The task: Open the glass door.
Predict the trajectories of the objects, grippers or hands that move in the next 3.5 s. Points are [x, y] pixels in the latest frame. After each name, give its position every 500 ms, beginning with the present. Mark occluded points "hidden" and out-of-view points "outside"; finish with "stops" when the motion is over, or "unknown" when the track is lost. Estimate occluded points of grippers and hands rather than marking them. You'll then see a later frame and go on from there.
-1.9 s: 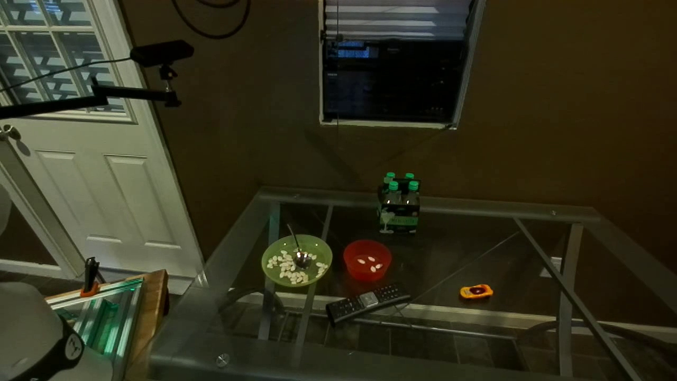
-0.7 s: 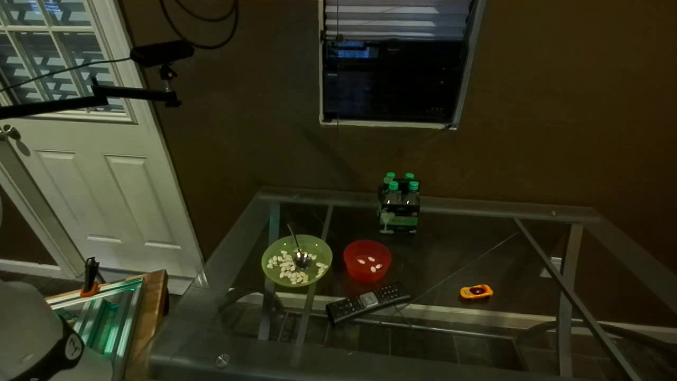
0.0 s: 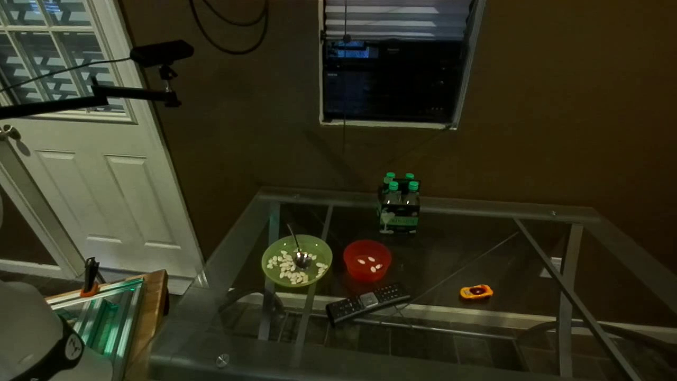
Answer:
glass cabinet door: [406, 67] [416, 70] [432, 73] [451, 74] [469, 76] [478, 76] stops

